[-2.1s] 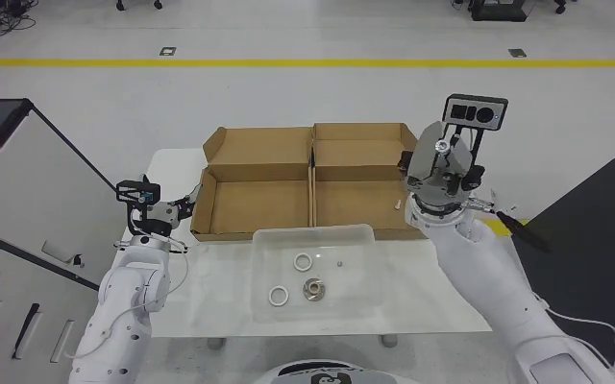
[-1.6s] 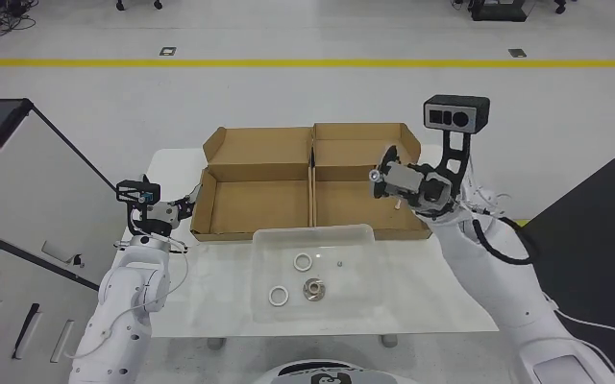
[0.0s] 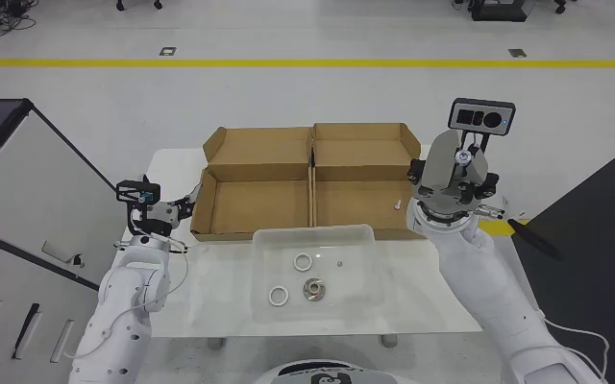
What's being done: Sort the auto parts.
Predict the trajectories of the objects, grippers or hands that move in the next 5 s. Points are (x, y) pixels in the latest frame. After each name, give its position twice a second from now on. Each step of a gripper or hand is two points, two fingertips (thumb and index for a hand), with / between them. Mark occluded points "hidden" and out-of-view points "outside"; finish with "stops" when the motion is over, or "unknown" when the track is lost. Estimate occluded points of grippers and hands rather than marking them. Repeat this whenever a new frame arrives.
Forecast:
short silver bolt: (463, 157) (463, 157) (420, 155) (376, 165) (361, 168) hidden (378, 208) hidden hidden hidden hidden
robot's right gripper: (453, 152)/(451, 152) (453, 152)/(451, 152) (412, 150)/(411, 150) (370, 164)/(370, 164) (360, 163)/(361, 163) (368, 177)/(368, 177) (377, 193)/(378, 193) (379, 204)/(379, 204) (379, 210)/(379, 210) (362, 211)/(390, 190) (356, 202)/(389, 170)

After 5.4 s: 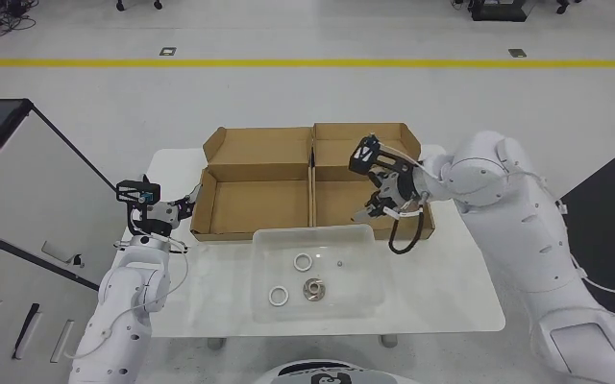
robot's right gripper: (351, 223)/(375, 180) (348, 243)/(368, 192) (342, 264)/(358, 207) (341, 287)/(352, 231) (338, 288)/(352, 236) (336, 286)/(348, 245) (339, 283)/(345, 256) (341, 281)/(346, 255) (341, 280)/(347, 253) (339, 277)/(345, 251) (337, 274)/(342, 250)

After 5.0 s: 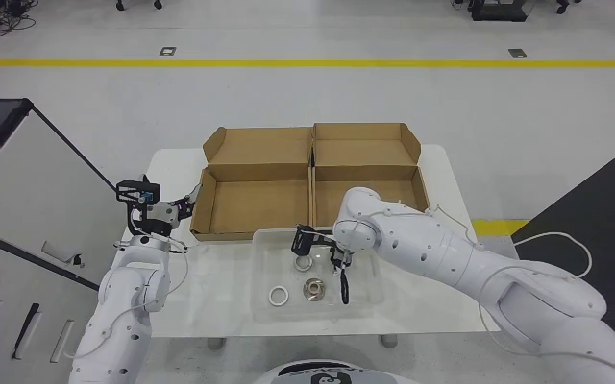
short silver bolt: hidden hidden hidden hidden (326, 263) (324, 245) (332, 220) (333, 208) (383, 188) (418, 173) (459, 149)
robot's right gripper: (337, 274)/(342, 250) (337, 270)/(342, 252) (340, 264)/(341, 260) (336, 262)/(336, 262) (332, 264)/(333, 263) (330, 241)/(330, 240) (331, 215)/(331, 215) (332, 209)/(332, 209) (375, 191)/(374, 191) (415, 173)/(414, 174) (441, 158)/(439, 159)

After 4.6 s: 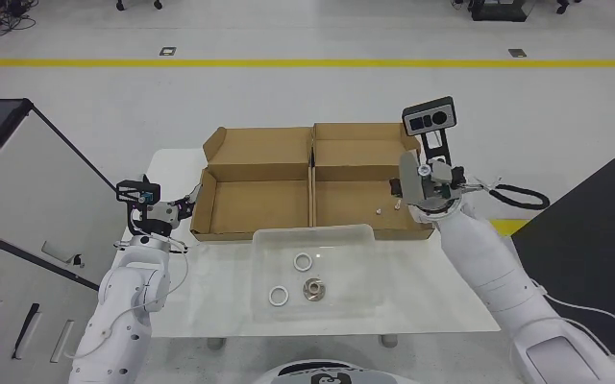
short silver bolt: (424, 170) (468, 143) (488, 132) (490, 131) (493, 130) (461, 143) (438, 159) (434, 163) (438, 161) (417, 162) (394, 159)
robot's right gripper: (415, 173)/(414, 174) (457, 151)/(455, 152) (455, 135)/(453, 135) (412, 158)/(411, 158) (480, 133)/(478, 133) (438, 153)/(437, 153) (396, 178)/(395, 178) (429, 165)/(428, 165) (429, 165)/(428, 165) (415, 165)/(414, 165) (397, 162)/(397, 162)

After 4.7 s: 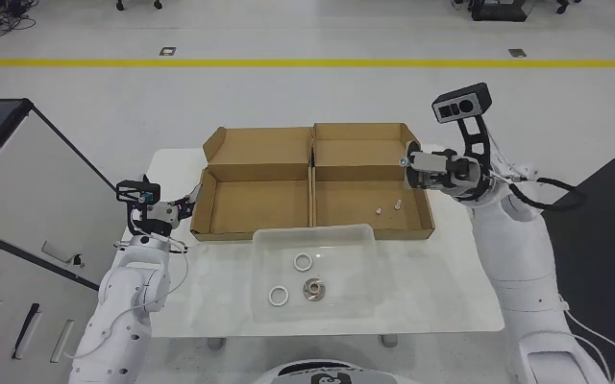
short silver bolt: (404, 162) (388, 157) hidden hidden hidden hidden hidden hidden hidden (369, 211) (369, 211)
robot's right gripper: (399, 164)/(398, 164) (390, 164)/(390, 164) (383, 143)/(384, 143) (379, 161)/(380, 160) (369, 187)/(370, 187) (365, 203)/(365, 203) (368, 208)/(368, 208) (368, 211)/(372, 208) (358, 214)/(380, 197) (346, 201)/(382, 175) (354, 198)/(378, 179)

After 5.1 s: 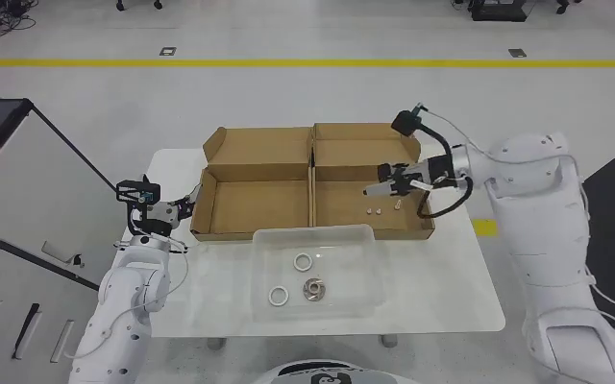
passerby's hand: outside outside (122, 50)/(115, 49) (189, 48)/(182, 45) (272, 45)/(266, 40) (380, 53)/(375, 47) (519, 89)/(512, 87) (566, 48)/(567, 61) outside outside outside
robot's left gripper: (140, 178)/(202, 186) (140, 178)/(202, 186) (140, 178)/(202, 186) (140, 178)/(202, 186) (168, 166)/(227, 188) (223, 164)/(266, 207) (254, 173)/(285, 226) (276, 196)/(299, 252) (293, 210)/(308, 267) (297, 222)/(307, 278) (300, 234)/(308, 290)
robot's right gripper: (363, 196)/(381, 179) (421, 192)/(401, 191) (480, 186)/(432, 197) (488, 185)/(436, 197) stops

